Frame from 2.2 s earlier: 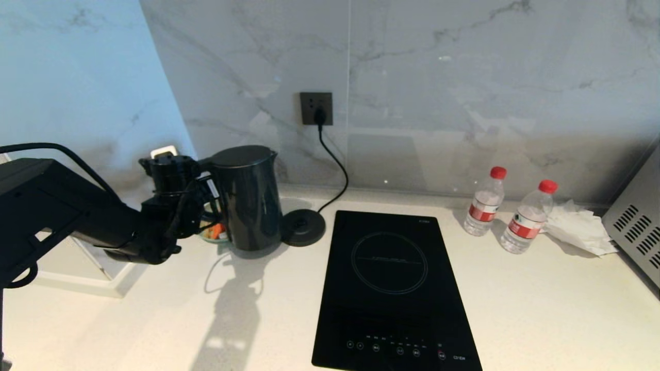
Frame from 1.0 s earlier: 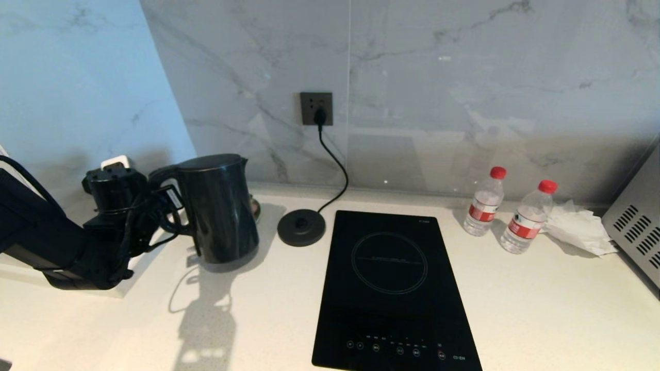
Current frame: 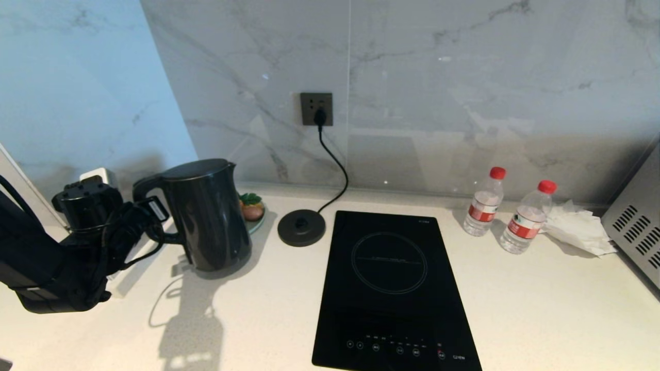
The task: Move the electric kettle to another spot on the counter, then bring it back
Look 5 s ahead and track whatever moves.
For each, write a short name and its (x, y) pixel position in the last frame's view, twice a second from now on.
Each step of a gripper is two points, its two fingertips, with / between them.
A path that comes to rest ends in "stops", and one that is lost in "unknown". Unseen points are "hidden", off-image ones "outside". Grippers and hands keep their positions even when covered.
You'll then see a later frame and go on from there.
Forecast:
black electric kettle: (202, 216) (197, 215) (185, 224) (176, 235) (176, 243) (170, 248) (167, 254) (162, 255) (160, 255) (158, 256) (150, 257)
robot's left gripper: (144, 199)/(156, 194) (135, 193)/(147, 188) (119, 202)/(132, 196) (114, 208)/(126, 203) (115, 217)/(127, 212) (112, 222)/(124, 218) (111, 241)/(122, 238) (102, 240)/(114, 237) (90, 240)/(121, 231) (74, 256)/(118, 242) (56, 271)/(107, 254)

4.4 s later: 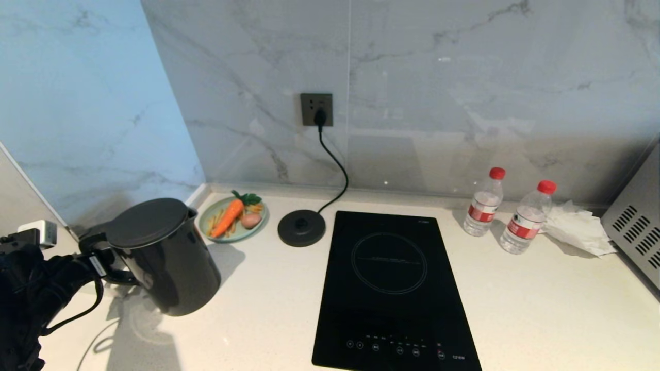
black electric kettle: (160, 256) (152, 257) (145, 258) (149, 258) (153, 258) stops
robot's left gripper: (78, 252)/(120, 239) (60, 268)/(109, 252) (42, 277)/(95, 257) (72, 264)/(123, 249) (52, 276)/(107, 257) (53, 293)/(109, 273) (50, 296)/(106, 276) (9, 289)/(65, 268) (17, 256)/(28, 252) outside outside

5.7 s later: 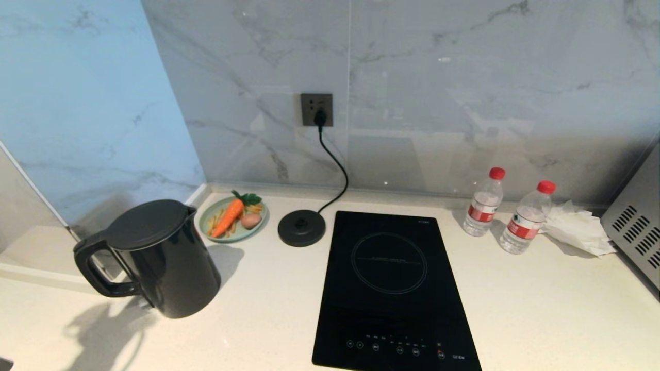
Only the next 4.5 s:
robot's left gripper: outside outside (29, 118)/(31, 117) outside outside outside outside stops

